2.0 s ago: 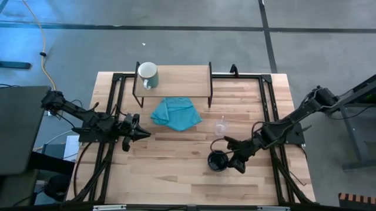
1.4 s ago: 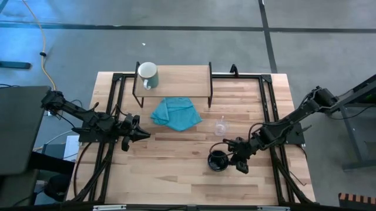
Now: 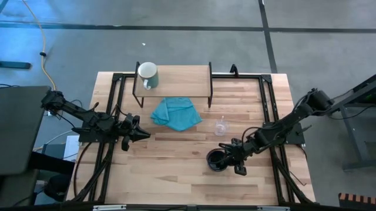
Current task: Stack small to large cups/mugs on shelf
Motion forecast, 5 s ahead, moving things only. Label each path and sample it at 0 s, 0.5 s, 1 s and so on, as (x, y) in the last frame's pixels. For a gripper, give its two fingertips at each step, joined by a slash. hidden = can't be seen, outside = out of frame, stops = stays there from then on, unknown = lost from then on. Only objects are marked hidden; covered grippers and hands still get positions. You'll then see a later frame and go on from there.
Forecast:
dark navy mug: (217, 161) (217, 161) (217, 160) (215, 157) (211, 154) (209, 157) (207, 161) stops
robot's right gripper: (228, 167)/(228, 163) (226, 166)/(226, 162) (226, 164)/(226, 164) (224, 162)/(224, 162) (219, 161)/(219, 161) (218, 164)/(218, 164) (216, 169)/(216, 169) (218, 168)/(218, 168) stops

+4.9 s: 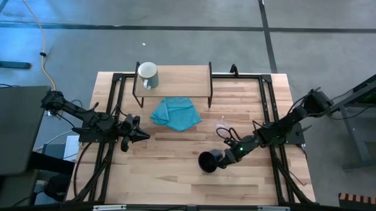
dark navy mug: (210, 161) (208, 157) (203, 153) (193, 156) (181, 163) (178, 166) (179, 166) (180, 166) (182, 164) (183, 165) (184, 166)
robot's right gripper: (219, 167)/(219, 167) (217, 165)/(217, 165) (213, 157)/(213, 157) (200, 163)/(200, 163) (189, 171)/(189, 171) (187, 173)/(187, 173) (186, 173)/(186, 173) (186, 173)/(186, 173) (186, 173)/(186, 173) (187, 176)/(187, 176) (187, 176)/(188, 177)

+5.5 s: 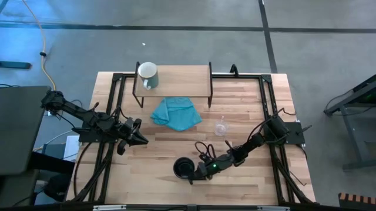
robot's right gripper: (188, 179)/(190, 180) (189, 179)/(190, 180) (189, 180)/(191, 181) (190, 181)/(192, 181) (193, 180)/(195, 181) (198, 164)/(200, 165) (195, 157)/(196, 152) (191, 158)/(190, 151) (184, 162)/(183, 155) (183, 163)/(182, 156) (181, 164)/(180, 159)

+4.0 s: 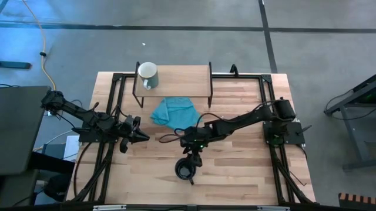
dark navy mug: (186, 169) (186, 169) (186, 169) (186, 169) (185, 168) (184, 168) (184, 166) (184, 158) (184, 150) (186, 138) (187, 116)
robot's right gripper: (184, 162)/(183, 155) (183, 163)/(182, 156) (181, 164)/(180, 159) (182, 163)/(182, 159) (182, 162)/(182, 159) (182, 160)/(182, 160) (182, 158)/(182, 158) (182, 152)/(182, 152) (183, 143)/(183, 143) (186, 130)/(186, 130) (187, 105)/(187, 105)

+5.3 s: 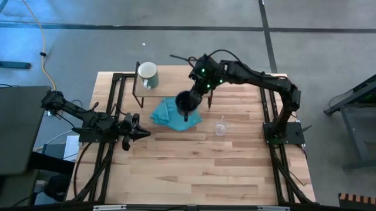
dark navy mug: (186, 104) (183, 96) (180, 88) (175, 82) (177, 78) stops
robot's right gripper: (188, 94)/(188, 94) (192, 84)/(192, 84) (186, 81)/(186, 81) (178, 73)/(178, 73) (181, 69)/(181, 69) stops

